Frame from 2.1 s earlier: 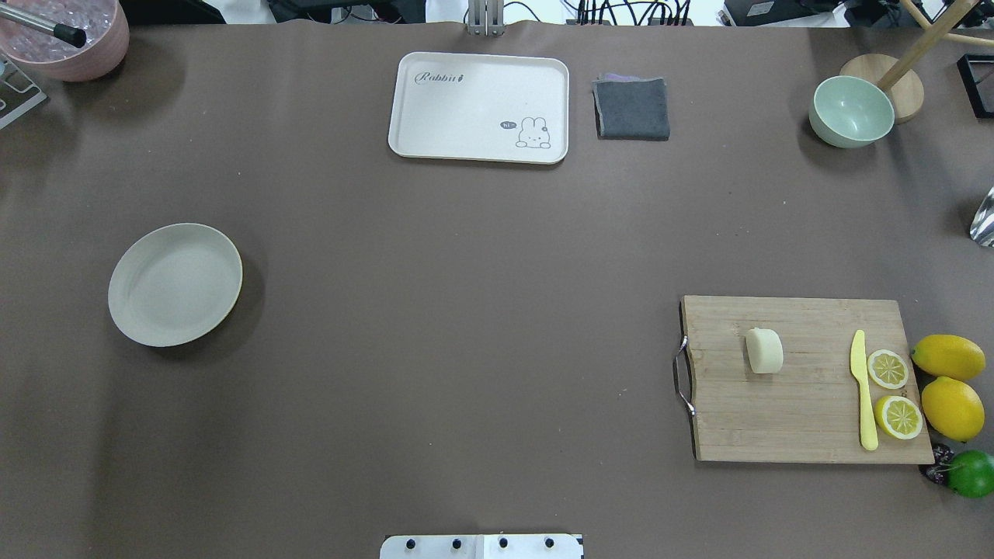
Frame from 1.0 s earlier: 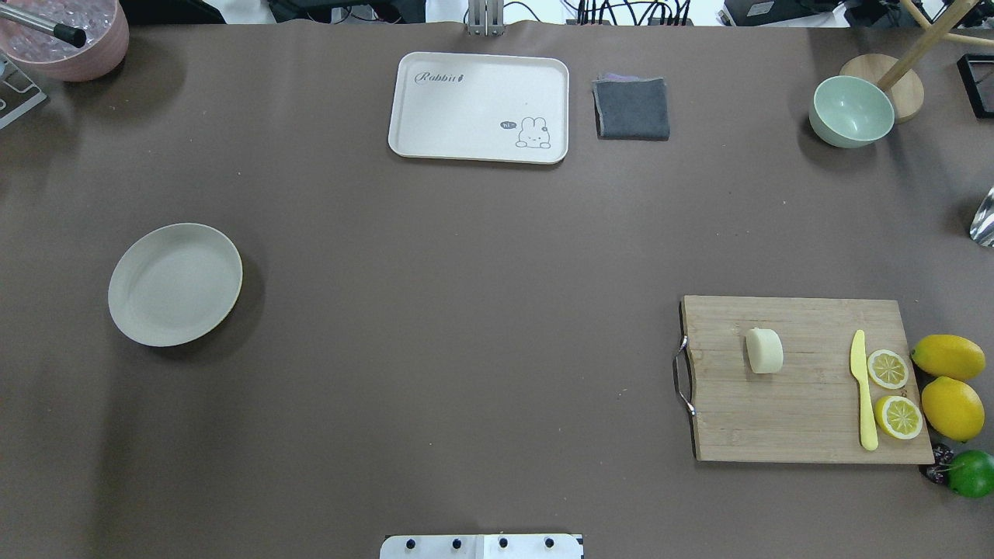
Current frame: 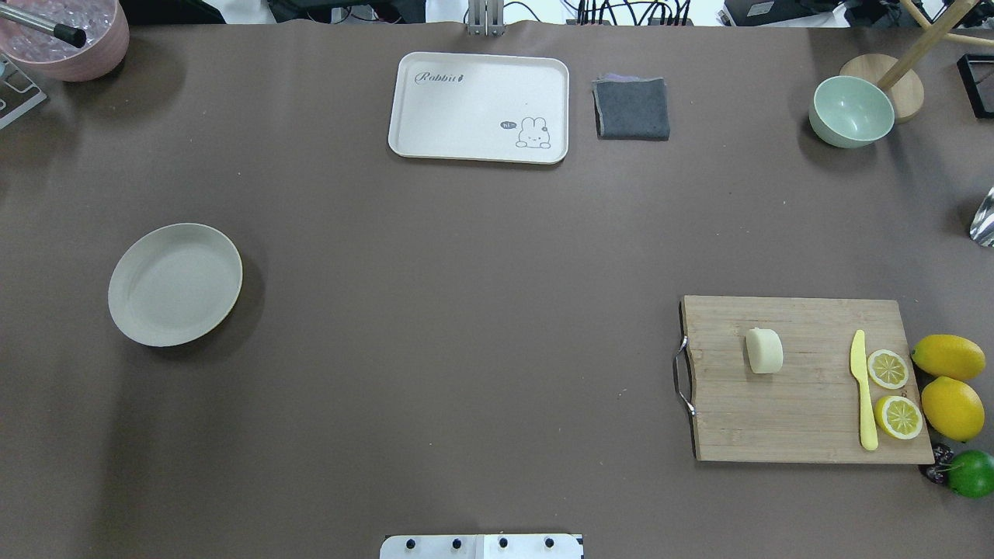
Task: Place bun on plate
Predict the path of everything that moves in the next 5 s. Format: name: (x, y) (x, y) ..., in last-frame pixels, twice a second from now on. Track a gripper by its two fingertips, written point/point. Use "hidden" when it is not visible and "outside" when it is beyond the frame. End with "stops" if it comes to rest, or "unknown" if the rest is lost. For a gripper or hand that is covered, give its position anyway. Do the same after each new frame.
round cream plate: (176, 284) (176, 284) (176, 284) (176, 284) (176, 284) (176, 284) (176, 284) (176, 284) (224, 276) (282, 267) (341, 259)
robot's left gripper: outside outside outside outside outside outside outside/(24, 245) (80, 278)/(123, 282) (110, 290)/(137, 293) (147, 278)/(150, 278) (275, 263)/(278, 263)
robot's right gripper: outside outside outside outside outside outside outside outside outside outside (903, 230)/(963, 223)

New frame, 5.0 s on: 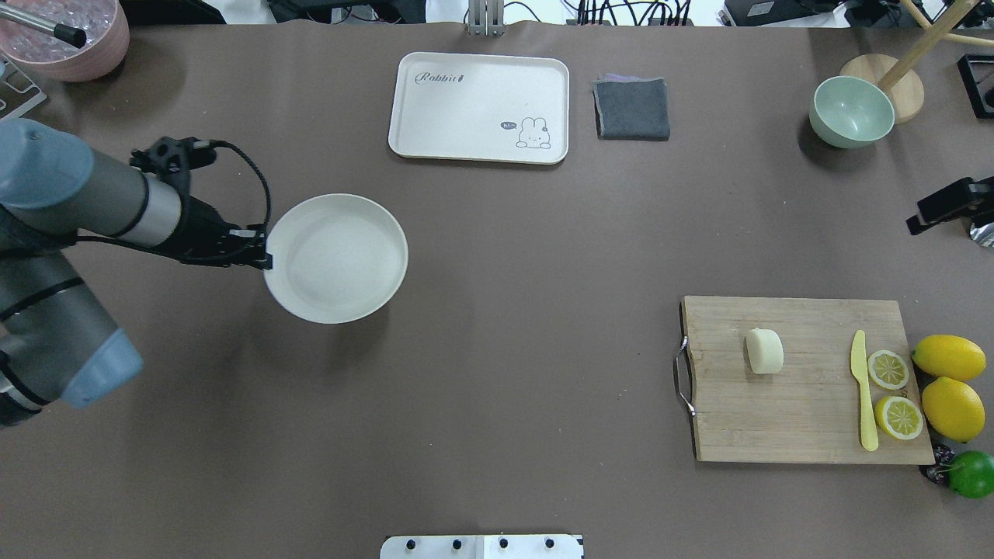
round cream plate: (335, 258) (416, 280) (491, 301) stops
small white bun: (764, 351) (764, 351) (764, 351) (766, 351) (767, 351) (705, 337) (598, 313) (510, 299) (499, 305) (496, 307) (490, 306)
robot's left gripper: (264, 262)/(267, 262) (389, 295)/(391, 294) (424, 310)/(427, 310) (429, 311)/(432, 311) (412, 307)/(451, 297) (367, 273)/(422, 259) (270, 245)/(326, 240) (199, 229)/(255, 230) stops
robot's right gripper: (915, 230)/(975, 223) (794, 277)/(853, 269) (734, 335)/(791, 327) (752, 346)/(806, 340) (756, 344)/(783, 342) (718, 323)/(727, 323) (599, 297)/(604, 297) (506, 289)/(511, 289) (496, 298)/(501, 298) (493, 299)/(512, 297) (480, 287)/(535, 284)

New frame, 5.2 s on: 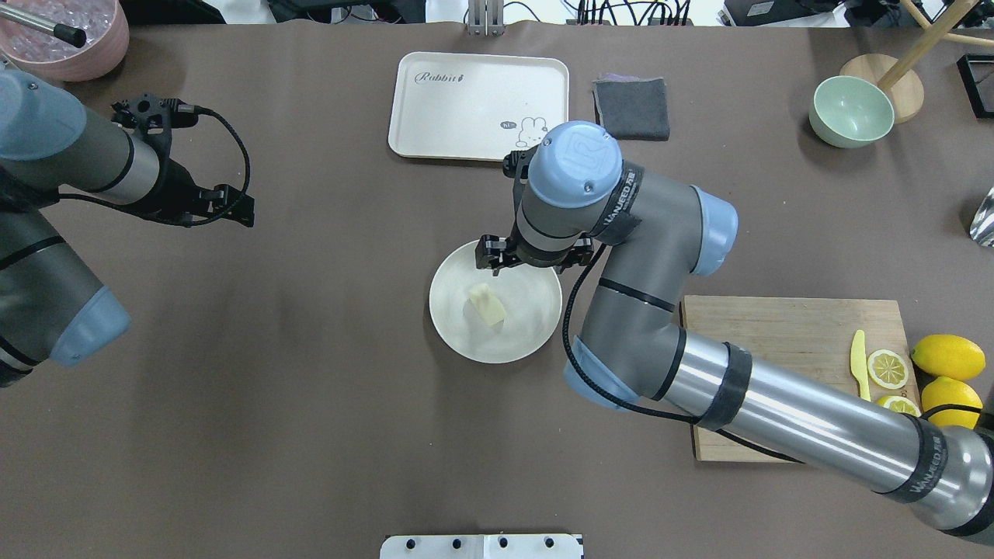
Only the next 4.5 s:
robot's left gripper: (191, 220)/(248, 220) (94, 176)/(156, 184) outside outside outside outside outside outside outside outside
robot's right gripper: (500, 268)/(558, 266) (669, 207)/(732, 197) (934, 179)/outside outside outside outside outside outside stops

